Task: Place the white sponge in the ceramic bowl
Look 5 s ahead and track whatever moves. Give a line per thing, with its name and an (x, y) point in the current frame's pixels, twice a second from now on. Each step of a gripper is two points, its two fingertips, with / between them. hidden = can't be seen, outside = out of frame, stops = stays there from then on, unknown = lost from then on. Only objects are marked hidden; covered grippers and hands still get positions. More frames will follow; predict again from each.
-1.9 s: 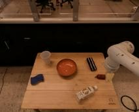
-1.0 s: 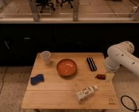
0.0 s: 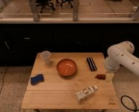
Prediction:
robot's right gripper: (107, 80)/(103, 64) (107, 80)/(103, 64) (104, 79)/(99, 63) (99, 78)/(93, 63) (91, 77)/(84, 62) (86, 76)/(77, 62) (81, 75)/(71, 61) (77, 74)/(67, 61) (72, 73)/(61, 62) (68, 73)/(55, 63) (66, 72)/(53, 63)

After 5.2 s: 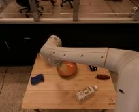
robot's right gripper: (64, 72)/(51, 64) (62, 71)/(49, 64) (60, 70)/(46, 65) (58, 69)/(43, 65) (56, 69)/(41, 65) (54, 69)/(39, 66) (52, 69)/(38, 67) (51, 69)/(36, 68) (49, 70)/(34, 70) (48, 72)/(33, 72) (47, 73)/(33, 74)

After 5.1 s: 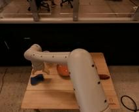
blue sponge: (37, 79) (37, 79) (37, 79) (37, 79) (37, 79) (37, 80) (38, 80) (38, 80) (39, 79) (39, 79) (40, 78)
robot's right gripper: (47, 74)/(33, 74) (47, 75)/(33, 75) (47, 76)/(33, 77) (48, 77)/(34, 77) (47, 77)/(35, 78) (44, 78)/(37, 78) (42, 77)/(40, 77) (42, 77)/(41, 77) (43, 76)/(41, 76) (43, 75)/(41, 75) (47, 75)/(39, 75)

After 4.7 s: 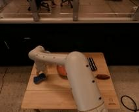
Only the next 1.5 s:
blue sponge: (40, 78) (40, 78) (41, 78) (43, 77)
robot's right gripper: (45, 76)/(40, 76) (46, 75)/(39, 75) (46, 74)/(40, 74) (49, 73)/(41, 73)

